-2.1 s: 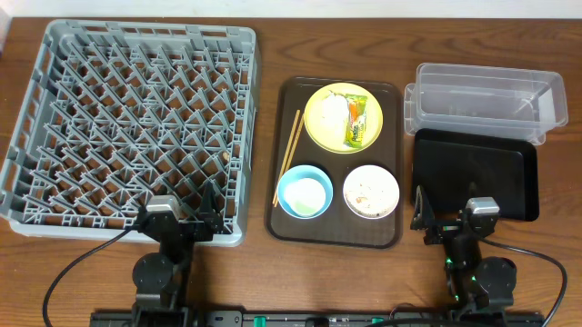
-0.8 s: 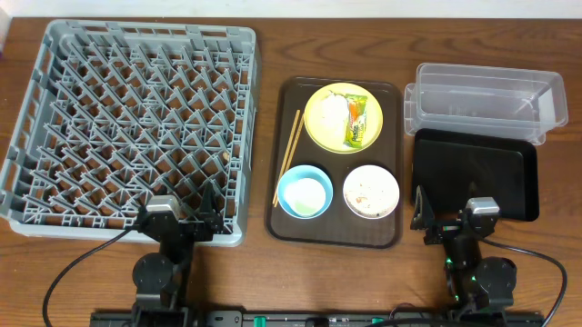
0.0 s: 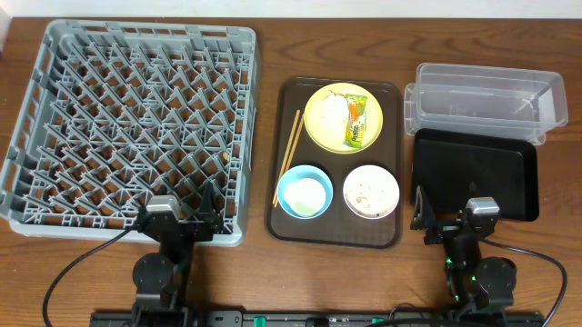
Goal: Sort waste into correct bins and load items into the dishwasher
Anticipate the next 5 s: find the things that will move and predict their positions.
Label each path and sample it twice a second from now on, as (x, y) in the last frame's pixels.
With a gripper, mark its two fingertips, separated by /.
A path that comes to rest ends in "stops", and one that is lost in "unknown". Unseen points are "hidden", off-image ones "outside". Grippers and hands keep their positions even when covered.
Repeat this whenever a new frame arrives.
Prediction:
robot's left gripper: (164, 186)/(209, 184) (165, 187)/(209, 185) (164, 199)/(208, 194) (156, 201)/(203, 194) stops
robot's right gripper: (420, 187)/(468, 185) (418, 188)/(466, 184) (421, 183)/(470, 181) (412, 143)/(461, 136) (403, 98)/(450, 88) (342, 98)/(383, 81) (319, 112)/(353, 103) (328, 117)/(345, 115) (339, 114)/(339, 114) (321, 107)/(353, 104) (323, 103)/(348, 101)

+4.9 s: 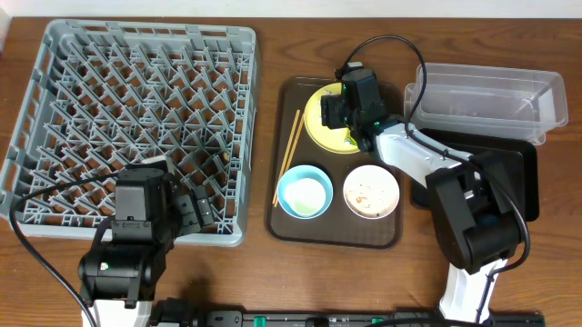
crumpled white napkin: (335, 104) (336, 105) (373, 114) (448, 160) (466, 173) (467, 172) (489, 99) (517, 74) (501, 109) hidden (498, 116)
robot's right gripper: (323, 101)/(349, 99) (332, 108)/(335, 107) (362, 109)/(362, 109) (458, 152)/(458, 152) (475, 161)/(475, 161) (474, 160)/(474, 160) (487, 98)/(487, 98) (515, 82)/(516, 82) (498, 84)/(532, 102) (425, 64)/(454, 68) (349, 101)/(380, 101)

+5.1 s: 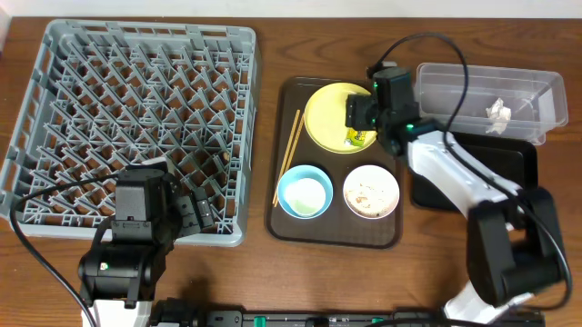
green and orange snack wrapper: (361, 120) (361, 120) (362, 119) (361, 110) hidden (475, 106) (470, 106) (463, 105) stops
robot's right gripper: (348, 104)/(378, 105) (347, 112)/(376, 117) (353, 118)/(369, 121) (371, 90)/(371, 90) (493, 84)/(493, 84) (486, 94)/(500, 116) (471, 75)/(509, 102) (392, 144)/(433, 150) (370, 184)/(403, 180) (341, 204)/(364, 194) (338, 209)/(356, 200)

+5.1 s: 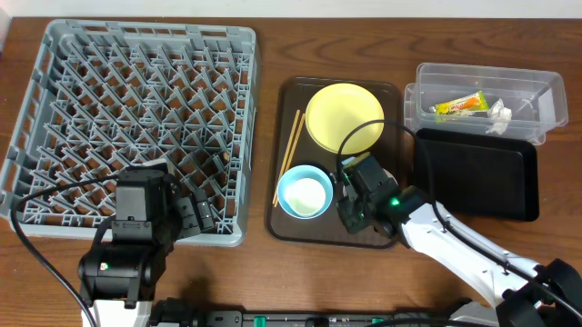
robot's right gripper: (340, 211)/(356, 203) (343, 211)/(354, 205) (349, 205)/(349, 205) (341, 207)/(355, 201) (340, 210)/(356, 204) (346, 201)/(351, 199) (338, 202)/(359, 195) (328, 204)/(367, 192) (343, 200)/(353, 197) (345, 199)/(349, 197) (336, 202)/(357, 195)

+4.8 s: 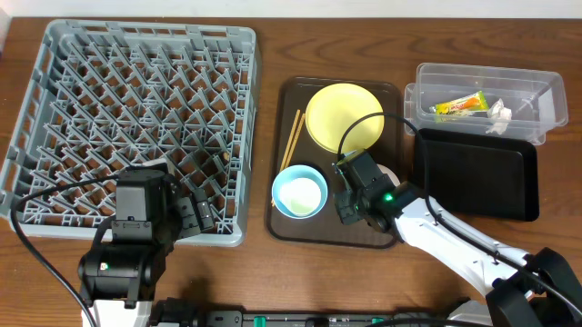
pale pink bowl: (374, 190) (374, 190) (374, 190) (374, 190) (375, 190) (375, 190) (374, 172) (404, 161) (454, 159) (462, 159) (460, 160)
rice and food scraps: hidden hidden hidden hidden hidden hidden hidden hidden (469, 167) (469, 173) (468, 180)
robot's right gripper: (347, 198)/(347, 198) (343, 200)/(350, 198) (347, 198)/(347, 198) (346, 200)/(347, 199) (349, 202)/(352, 201) (351, 199)/(351, 199) (339, 173)/(339, 173) (386, 145)/(386, 145) (447, 144)/(447, 144) (465, 146)/(465, 146) (475, 146)/(475, 146)

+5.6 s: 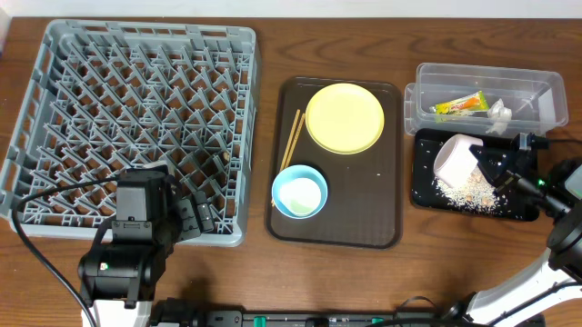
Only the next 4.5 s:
pale pink bowl: (457, 161) (466, 165) (474, 168) (460, 165) (430, 157) (392, 170) (358, 113) (348, 99) (336, 118) (322, 130)
yellow plate: (345, 118) (345, 118) (345, 118) (345, 118) (345, 118) (345, 118) (345, 118) (345, 118) (343, 121) (336, 134)
robot's right gripper: (472, 148)/(472, 148) (477, 151)/(477, 151) (504, 158)/(504, 158) (474, 151)/(474, 151) (427, 154)/(427, 154) (374, 173)/(374, 173) (339, 125)/(339, 125) (326, 118)/(326, 118) (310, 139)/(310, 139) (302, 153)/(303, 152)

